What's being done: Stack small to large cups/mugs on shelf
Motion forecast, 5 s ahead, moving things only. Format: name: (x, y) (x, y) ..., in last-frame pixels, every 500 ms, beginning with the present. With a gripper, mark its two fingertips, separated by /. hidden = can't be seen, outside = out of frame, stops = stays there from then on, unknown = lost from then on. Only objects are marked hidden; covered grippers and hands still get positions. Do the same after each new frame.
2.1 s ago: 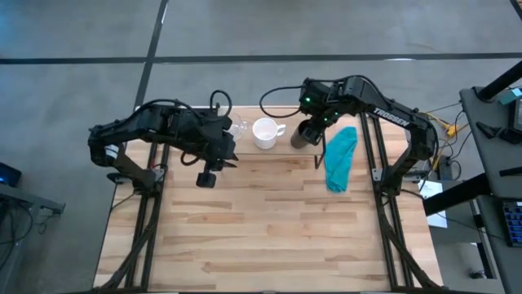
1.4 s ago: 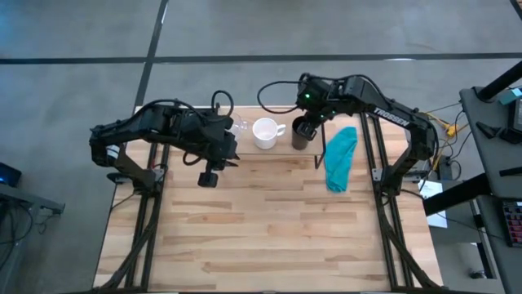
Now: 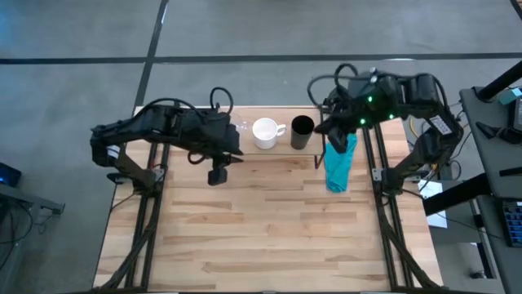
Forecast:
robot's left gripper: (242, 154)/(242, 159) (260, 163)/(261, 167) (261, 159)/(262, 163) (269, 155)/(270, 159) (267, 147)/(269, 150) (266, 142)/(267, 145) (266, 141)/(268, 145) (266, 138)/(268, 141) (275, 154)/(276, 158) (267, 140)/(267, 144) (248, 127)/(249, 132)
robot's right gripper: (315, 131)/(315, 129) (309, 150)/(310, 149) (297, 160)/(298, 159) (295, 160)/(296, 159) (295, 157)/(296, 156) (295, 157)/(296, 156) (295, 157)/(296, 156) (295, 157)/(296, 156) (295, 157)/(296, 156) (294, 164)/(295, 163) (294, 159)/(295, 158)

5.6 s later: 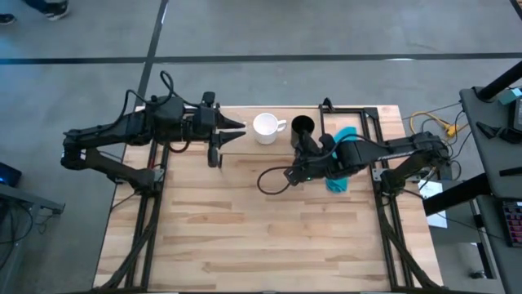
robot's left gripper: (245, 126)/(245, 131) (245, 126)/(245, 131) (245, 126)/(245, 131) (245, 126)/(245, 131) (245, 126)/(245, 131) (245, 126)/(245, 131) (244, 124)/(245, 129) (244, 124)/(245, 129) (218, 124)/(219, 129) (184, 120)/(185, 124) (153, 124)/(153, 128)
robot's right gripper: (295, 155)/(296, 154) (296, 151)/(297, 150) (296, 148)/(297, 147) (296, 145)/(298, 144) (297, 141)/(298, 140) (298, 138)/(299, 138) (298, 138)/(299, 137) (299, 133)/(301, 132) (315, 125)/(316, 124) (345, 124)/(346, 123) (346, 138)/(346, 137)

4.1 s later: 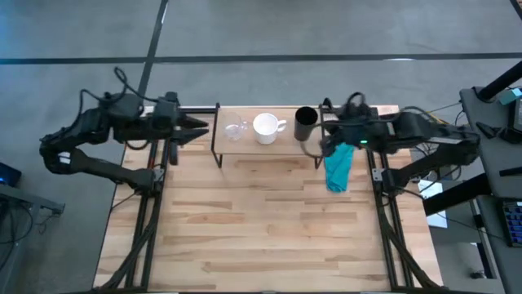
robot's left gripper: (211, 124)/(211, 129) (174, 120)/(175, 124) (147, 124)/(147, 127) (170, 142)/(170, 146) (180, 145)/(180, 148) (198, 163)/(198, 166) (206, 168)/(206, 171) stops
robot's right gripper: (321, 124)/(322, 123) (347, 126)/(348, 126) (347, 140)/(347, 139) (348, 155)/(348, 154) (339, 164)/(338, 163) (334, 167)/(333, 166) (330, 171)/(330, 170) (325, 176)/(326, 175) stops

